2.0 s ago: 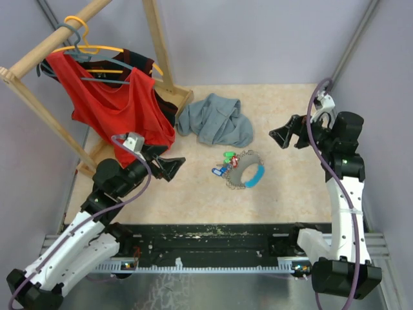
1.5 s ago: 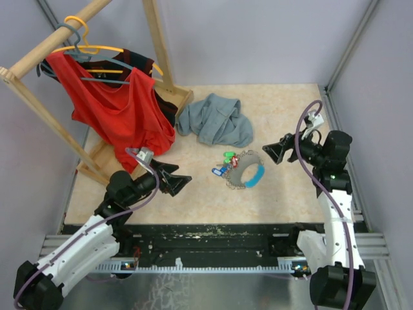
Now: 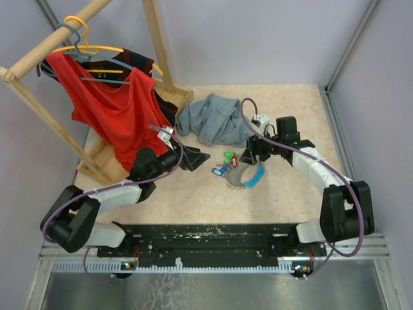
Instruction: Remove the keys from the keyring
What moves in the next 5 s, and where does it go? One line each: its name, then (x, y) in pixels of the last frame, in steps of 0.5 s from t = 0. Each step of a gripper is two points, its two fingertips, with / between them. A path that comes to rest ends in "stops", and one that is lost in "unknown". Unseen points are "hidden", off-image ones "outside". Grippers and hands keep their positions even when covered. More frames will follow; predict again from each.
large keyring with blue handle and tagged keys: (243, 169) (243, 169) (243, 169) (244, 167) (244, 166) (239, 169) (236, 174) (236, 175) stops
key with red tag: (234, 161) (234, 161) (234, 161) (234, 153) (234, 150) (232, 153) (231, 156) (230, 157) stops
robot's left gripper: (200, 150)/(209, 155) (203, 141)/(211, 150) (203, 140)/(210, 150) (204, 141)/(211, 151) (216, 151)/(221, 159) (222, 158)/(225, 165) (231, 157)/(233, 165) (232, 155)/(234, 162) (232, 161)/(232, 164) (231, 162)/(232, 165) (229, 159)/(230, 162)
robot's right gripper: (240, 159)/(249, 153) (236, 162)/(241, 159) (234, 164)/(237, 163) (236, 157)/(236, 157) (236, 151)/(236, 150) (234, 157)/(234, 157) (233, 158)/(233, 158) (233, 160)/(233, 160) stops

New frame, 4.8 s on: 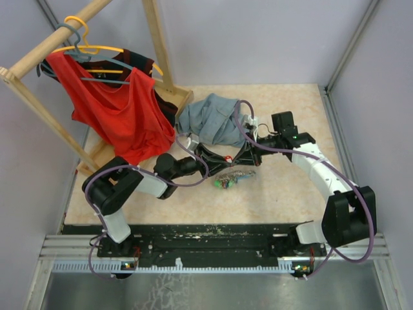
large keyring with blue handle and tagged keys: (234, 177) (234, 178) (233, 177) (231, 173) (228, 160) (226, 155) (224, 157) stops
key with red tag: (228, 160) (228, 160) (227, 160) (225, 156) (219, 143) (217, 137) stops
robot's left gripper: (229, 160)/(230, 163) (229, 159)/(230, 162) (230, 161)/(230, 161) (226, 157)/(226, 157) (220, 140)/(220, 140) (217, 134)/(217, 134) (215, 131)/(215, 131) (218, 135)/(218, 135) stops
robot's right gripper: (231, 162)/(231, 162) (231, 163)/(231, 163) (230, 163)/(230, 162) (230, 167)/(231, 159) (233, 164)/(234, 154) (232, 166)/(233, 156) (227, 165)/(229, 157) (227, 156)/(231, 147) (226, 156)/(229, 149) (225, 155)/(226, 151) (224, 156)/(224, 155)

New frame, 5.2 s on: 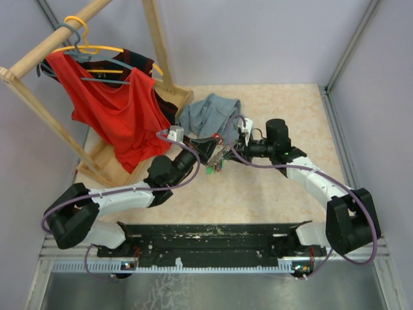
large keyring with blue handle and tagged keys: (221, 156) (221, 160) (219, 161) (223, 164) (226, 167) (226, 169) (227, 171) (232, 171) stops
key with red tag: (218, 138) (216, 140) (214, 143) (218, 152) (223, 163) (219, 163) (222, 164) (225, 169) (226, 173) stops
robot's left gripper: (219, 138)/(219, 138) (218, 140)/(218, 140) (216, 143)/(216, 143) (216, 149)/(216, 149) (211, 162)/(216, 166) (211, 163)/(215, 168) (215, 153)/(219, 161) (220, 157)/(222, 163) (222, 163)/(223, 168) (220, 166)/(224, 175) (225, 165)/(227, 171)
robot's right gripper: (224, 156)/(225, 156) (226, 155)/(227, 155) (229, 156)/(229, 155) (230, 156)/(230, 155) (231, 157)/(232, 157) (232, 159)/(232, 158) (232, 160)/(232, 160) (235, 159)/(235, 159) (236, 162)/(236, 162) stops

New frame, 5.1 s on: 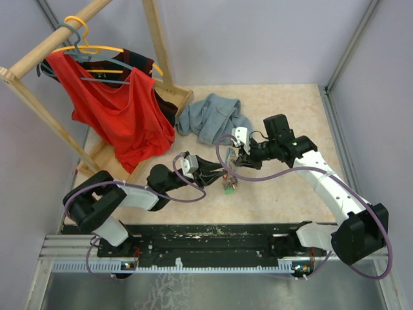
robot's left gripper: (225, 166)/(227, 171) (227, 169)/(228, 174) (228, 170)/(229, 171) (228, 168)/(228, 168) (226, 167)/(226, 167) (224, 173)/(224, 173) (226, 178)/(226, 178) (229, 176)/(229, 176) (229, 175)/(229, 175) (226, 174)/(226, 174) (226, 173)/(226, 173)

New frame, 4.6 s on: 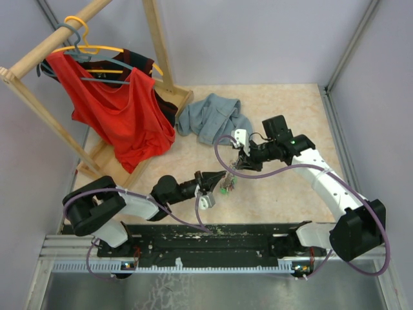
large keyring with blue handle and tagged keys: (229, 177) (231, 176) (233, 174) (233, 172) (234, 171) (234, 170) (234, 172) (234, 171) (233, 171) (230, 172) (227, 174)
key with red tag: (224, 175) (223, 174) (222, 173) (226, 176) (227, 174) (226, 173) (227, 172) (227, 171) (226, 166) stops
robot's left gripper: (226, 173)/(226, 173) (226, 173)/(226, 173) (221, 169)/(223, 176) (218, 166)/(223, 181) (221, 165)/(226, 179) (225, 170)/(229, 179) (228, 169)/(231, 174) (230, 172)/(230, 172) (228, 164)/(228, 164) stops
robot's right gripper: (236, 167)/(237, 166) (236, 167)/(236, 166) (236, 166)/(236, 165) (237, 164)/(237, 164) (239, 161)/(239, 161) (239, 161)/(239, 161) (238, 161)/(239, 161) (239, 161)/(239, 161) (239, 156)/(239, 155) stops

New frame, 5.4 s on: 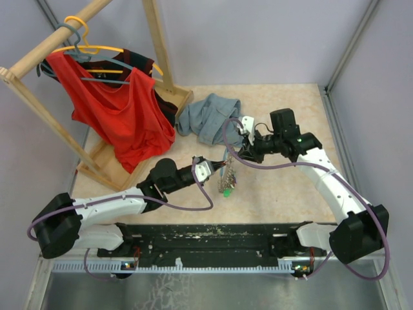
large keyring with blue handle and tagged keys: (227, 173) (225, 172) (228, 173) (228, 173) (229, 174) (230, 174) (230, 176) (231, 179) (231, 182) (229, 182) (228, 182)
robot's left gripper: (226, 164)/(226, 164) (226, 164)/(226, 164) (228, 167)/(228, 167) (227, 165)/(227, 165) (228, 166)/(228, 166) (229, 167)/(229, 167) (230, 168)/(230, 168) stops
robot's right gripper: (237, 156)/(237, 155) (236, 159)/(236, 158) (236, 161)/(236, 158) (239, 164)/(240, 157) (238, 168)/(238, 160) (237, 166)/(237, 161) (237, 168)/(237, 163) (234, 168)/(234, 163) (234, 169)/(234, 164) stops

